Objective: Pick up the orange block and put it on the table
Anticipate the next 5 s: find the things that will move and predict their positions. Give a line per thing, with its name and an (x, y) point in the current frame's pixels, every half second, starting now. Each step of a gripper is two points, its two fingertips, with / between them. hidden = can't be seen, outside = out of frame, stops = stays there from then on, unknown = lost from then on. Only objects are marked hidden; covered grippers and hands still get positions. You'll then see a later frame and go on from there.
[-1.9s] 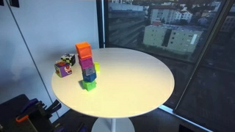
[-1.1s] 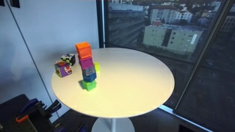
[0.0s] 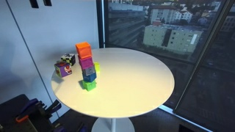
gripper: (47, 6)/(36, 9) (63, 10)/(51, 11) (74, 21)/(63, 21) (80, 31)/(70, 30) (82, 38)/(73, 35) (82, 39)/(73, 36) (84, 40)/(74, 37) (88, 43)/(79, 40) (89, 48)/(80, 44) (87, 52)/(81, 50) (87, 52)/(82, 50)

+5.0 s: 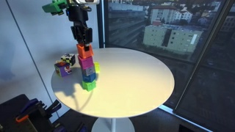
orange block: (85, 51) (86, 48) (90, 45) (94, 46) (100, 49) (105, 57) (110, 68) (115, 78) (117, 88) (115, 95) (113, 102)
gripper: (87, 52)/(82, 50) (87, 49)/(83, 48) (91, 46)/(87, 44) (96, 47)/(91, 45) (101, 50)/(97, 47) (106, 58)/(102, 55) (111, 70)/(107, 66) (117, 80)/(113, 76) (119, 91)/(115, 85) (118, 98)/(114, 92) (115, 104)/(111, 99)

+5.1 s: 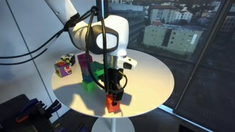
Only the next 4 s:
gripper: (114, 105)/(111, 99) (114, 102)/(107, 92) (109, 84)/(102, 76) (107, 68)/(100, 63) (101, 53)/(94, 50) (84, 47)/(77, 44) (71, 39)/(62, 36) (69, 29)/(58, 27) (72, 26)/(60, 25)

